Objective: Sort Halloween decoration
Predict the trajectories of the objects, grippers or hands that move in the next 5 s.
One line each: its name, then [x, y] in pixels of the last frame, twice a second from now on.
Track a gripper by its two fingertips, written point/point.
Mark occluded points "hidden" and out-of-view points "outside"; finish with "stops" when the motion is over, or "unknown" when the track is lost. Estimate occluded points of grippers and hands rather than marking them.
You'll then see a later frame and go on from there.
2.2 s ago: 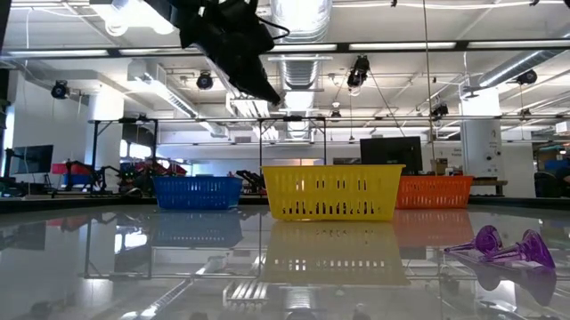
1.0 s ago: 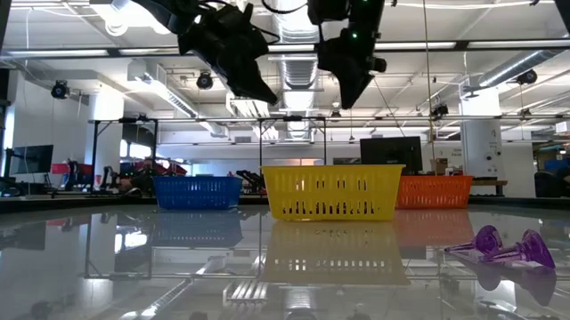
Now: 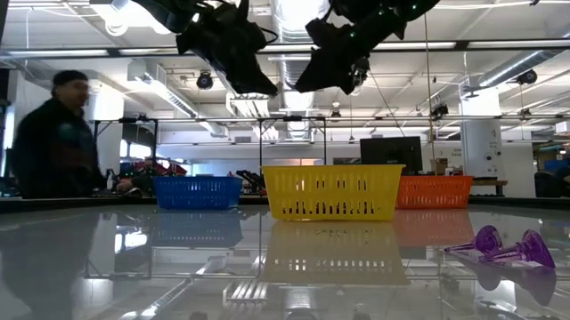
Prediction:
robot's left gripper: [275, 92]/[275, 91] [275, 87]/[275, 86] [275, 84]/[275, 84] [275, 84]/[275, 84] [275, 86]/[275, 85] [275, 89]/[274, 87] [273, 94]/[271, 90] [260, 80]/[258, 75] [232, 74]/[229, 69] [197, 76]/[193, 68] [173, 60]/[166, 49]
robot's right gripper: [296, 88]/[298, 91] [286, 73]/[288, 80] [280, 76]/[282, 82] [275, 77]/[277, 82] [276, 80]/[277, 82] [277, 81]/[277, 81] [301, 97]/[301, 97] [386, 129]/[386, 129] [417, 151]/[418, 150] [423, 152]/[426, 149] [431, 135]/[437, 132]

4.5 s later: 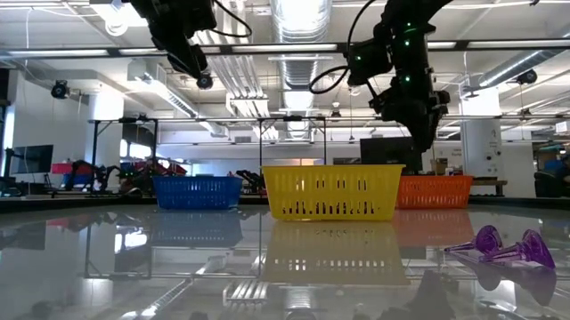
robot's left gripper: [197, 76]/[193, 68] [173, 60]/[166, 49] [139, 26]/[129, 11] outside [122, 25]/[109, 9] [106, 39]/[92, 23] [91, 9]/outside [91, 5]/outside [92, 2]/outside [92, 0]/outside [111, 11]/outside
robot's right gripper: [423, 152]/[426, 149] [431, 135]/[437, 132] [465, 98]/[475, 102] outside outside outside outside outside outside outside outside

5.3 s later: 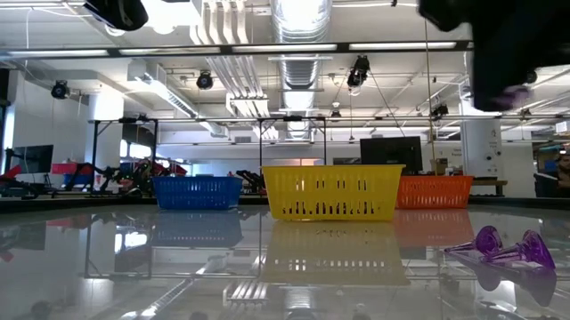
purple toy horn: [508, 98] [403, 92] [299, 87] [271, 112] [243, 138] hidden hidden hidden hidden hidden hidden
robot's left gripper: [118, 23]/[106, 10] [117, 45]/[107, 36] [133, 46]/[127, 41] [138, 48]/[135, 44] [140, 49]/[139, 45] [142, 48]/[142, 43] [146, 50]/[146, 45] [140, 51]/[140, 46] [131, 56]/[130, 51] [109, 59]/[105, 54] [105, 52]/[99, 47]
robot's right gripper: [493, 112]/[493, 112] [345, 86]/[345, 86] [286, 93]/[286, 93] [260, 105]/[260, 105] [237, 134]/[237, 134] [220, 145]/[220, 145] [201, 148]/[204, 151] [220, 133]/[227, 139] [270, 148]/[278, 156] [284, 110]/[296, 124] [315, 53]/[336, 74]

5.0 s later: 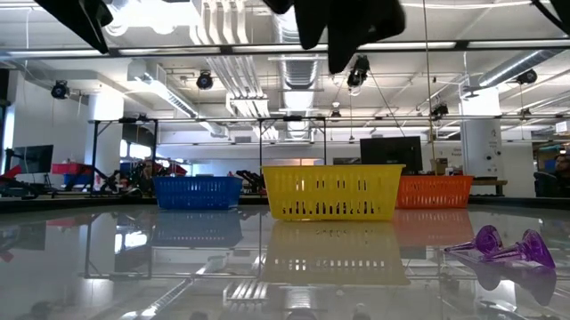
purple toy horn: [479, 241] [479, 241] [479, 241] [501, 248] [505, 243] [467, 192] [321, 120] [259, 112] [230, 114] [226, 130] [223, 150]
purple toy horn: [524, 251] [524, 251] [524, 251] [533, 252] [532, 244] [480, 188] [328, 116] [262, 110] [232, 114] [228, 130] [225, 150]
robot's right gripper: [315, 53]/[336, 74] [395, 105]/[418, 117] [439, 205]/[462, 206] [509, 269]/[527, 262] [522, 269]/[524, 268] [475, 219]/[475, 219] [290, 111]/[291, 111] [234, 101]/[234, 101] [224, 112]/[224, 112] [220, 135]/[220, 135] [219, 151]/[219, 151]

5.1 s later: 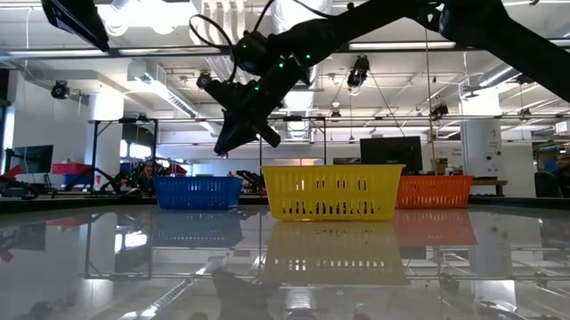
robot's left gripper: [107, 49]/[106, 42] [112, 56]/[111, 50] [118, 57]/[115, 51] [121, 32]/[114, 21] outside outside outside stops
robot's right gripper: [217, 150]/[218, 150] [223, 136]/[230, 140] [274, 108]/[279, 112] [312, 78]/[318, 83] [333, 26]/[341, 34] outside outside outside/[568, 27] outside outside outside

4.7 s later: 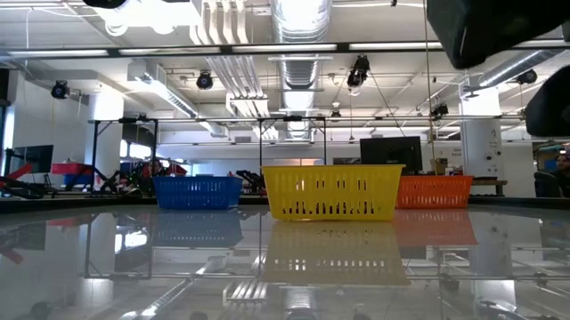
purple toy horn: hidden hidden hidden [506, 114] [388, 78] [318, 66] [268, 62] [236, 65] [232, 79] [228, 88] [230, 89]
robot's left gripper: outside outside outside outside outside [133, 39]/[113, 28] [167, 63]/[157, 58] [197, 73]/[194, 67] [219, 89]/[216, 81] [225, 96]/[224, 89] [225, 96]/[225, 90]
robot's right gripper: outside outside outside outside [416, 98]/[416, 98] [255, 39]/[255, 39] [236, 51]/[236, 52] [242, 71]/[242, 71] [239, 83]/[239, 83] [231, 89]/[231, 89] [233, 91]/[233, 91]

